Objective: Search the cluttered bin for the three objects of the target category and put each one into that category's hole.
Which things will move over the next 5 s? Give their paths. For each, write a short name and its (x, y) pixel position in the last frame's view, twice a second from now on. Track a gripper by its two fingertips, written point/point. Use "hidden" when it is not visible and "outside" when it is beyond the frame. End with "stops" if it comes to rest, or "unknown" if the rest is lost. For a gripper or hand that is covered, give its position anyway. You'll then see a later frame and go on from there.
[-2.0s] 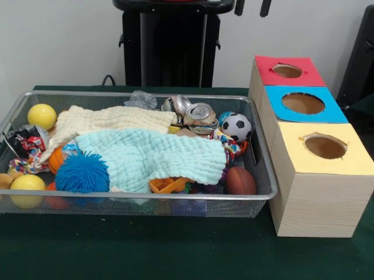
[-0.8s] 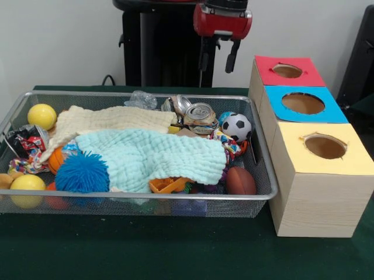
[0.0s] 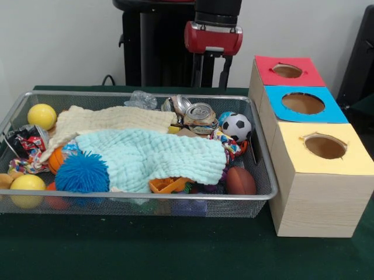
gripper: (217, 88)/(197, 87) (224, 101)/(204, 101) (233, 108)/(213, 108) (241, 110)/(222, 111) (239, 111)/(222, 111) (234, 112)/(218, 112) (232, 112)/(215, 112) (232, 112)/(215, 112) (229, 113)/(212, 112) (214, 114)/(196, 112) (201, 114)/(182, 112)

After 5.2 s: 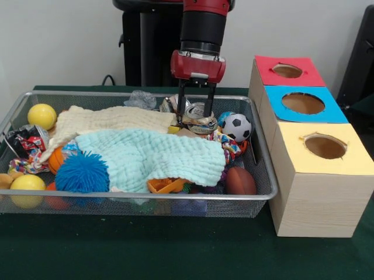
crumpled multicolored paper: (223, 146) (223, 146) (223, 146) (223, 146) (223, 146) (223, 147) (222, 148) (222, 149) (223, 149) (222, 148) (218, 140)
gripper: (202, 114)/(183, 112) (213, 118)/(194, 117) (229, 122)/(210, 121) (233, 125)/(214, 125) (230, 128)/(212, 127) (230, 133)/(211, 131) (229, 147)/(211, 145) (229, 150)/(210, 148) (220, 149)/(220, 149) (220, 148)/(220, 148) (210, 138)/(210, 138)

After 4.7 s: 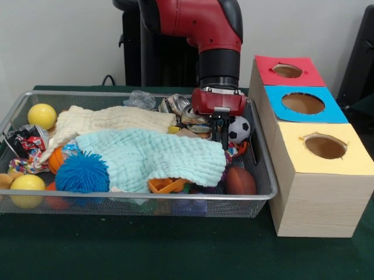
crumpled multicolored paper: (222, 148) (216, 137) (210, 121) (216, 101) (227, 77) (266, 63) (298, 56) (318, 71) (313, 88) (303, 100) (315, 105)
gripper: (219, 148)/(219, 148) (207, 132)/(207, 132) (211, 111)/(211, 111) (223, 93)/(223, 93) (233, 67)/(233, 67) (272, 44)/(272, 44) (301, 37)/(301, 37) (325, 54)/(325, 54) (316, 76)/(316, 76) (305, 84)/(305, 84) (316, 90)/(316, 90)

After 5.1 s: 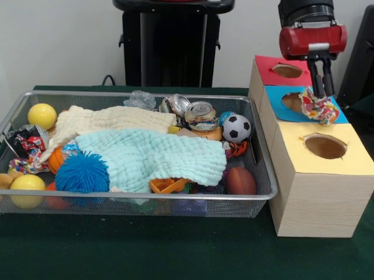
crumpled multicolored paper: (319, 106) (319, 114) (313, 122) (316, 128) (332, 130) (333, 136) (329, 141) stops
gripper: (323, 94)/(323, 94) (324, 107)/(324, 107) (309, 114)/(309, 114) (317, 113)/(317, 113) (340, 114)/(340, 114) (339, 123)/(339, 123) (321, 137)/(321, 137) (316, 142)/(315, 142) (326, 146)/(302, 143) (326, 145)/(302, 142) (317, 138)/(295, 133)

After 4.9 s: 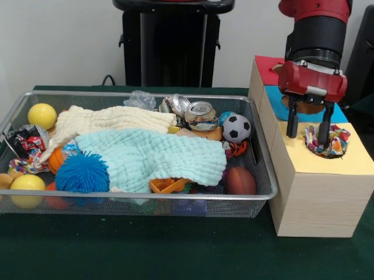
gripper: (316, 140)/(294, 135) (319, 144)/(298, 138) (317, 151)/(298, 145) (315, 153)/(298, 145) (314, 153)/(297, 144) (312, 150)/(295, 141) (303, 134)/(285, 124) (292, 121)/(272, 111) (272, 134)/(251, 127) (267, 137)/(246, 131) (269, 129)/(248, 124)

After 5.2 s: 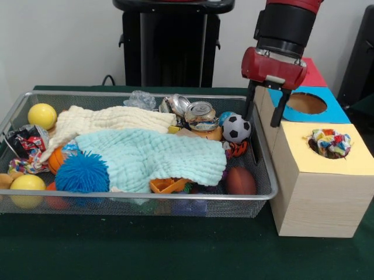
gripper: (269, 124)/(248, 119) (267, 98)/(249, 93) (283, 98)/(265, 94) (310, 110)/(290, 108) (335, 110)/(313, 108) (329, 119)/(308, 118) (327, 120)/(327, 120) (330, 119)/(330, 119) (332, 121)/(332, 121) (331, 120)/(331, 120) (328, 122)/(328, 122)

